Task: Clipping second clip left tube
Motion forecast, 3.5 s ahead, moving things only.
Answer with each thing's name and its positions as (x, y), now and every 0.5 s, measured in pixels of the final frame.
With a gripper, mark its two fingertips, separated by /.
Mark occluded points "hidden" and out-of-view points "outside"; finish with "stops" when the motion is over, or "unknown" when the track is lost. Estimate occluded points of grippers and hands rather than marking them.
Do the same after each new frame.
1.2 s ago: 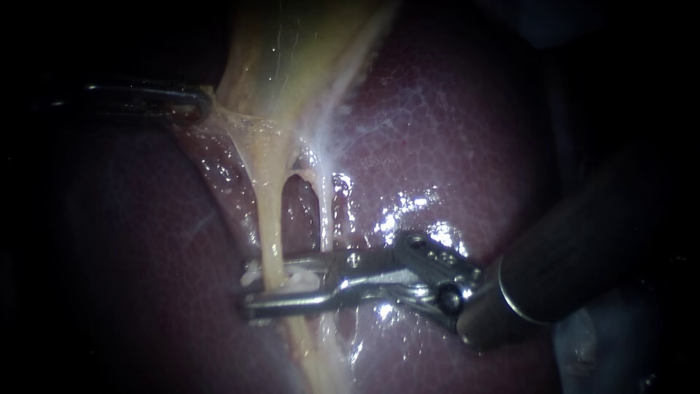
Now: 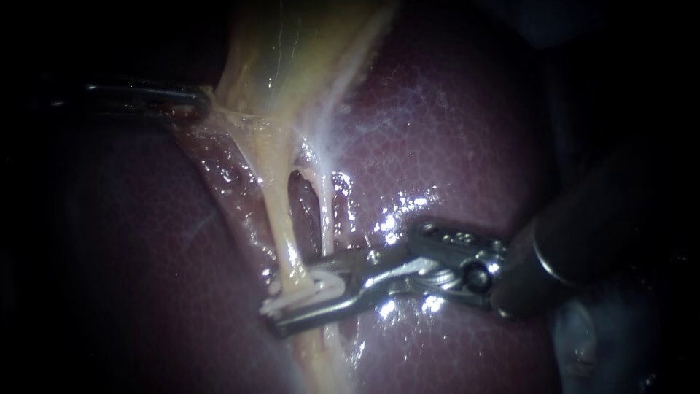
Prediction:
white surgical clip: (305, 293) (306, 287) (307, 281) (303, 277) (291, 277) (280, 277) (280, 277) (281, 285)
right gripper: (272, 329)/(262, 305) (273, 322)/(264, 293) (273, 315)/(265, 281) (268, 311)/(261, 273) (256, 311)/(250, 270) (243, 311)/(240, 267) (242, 309)/(239, 268) (235, 302)/(234, 277)

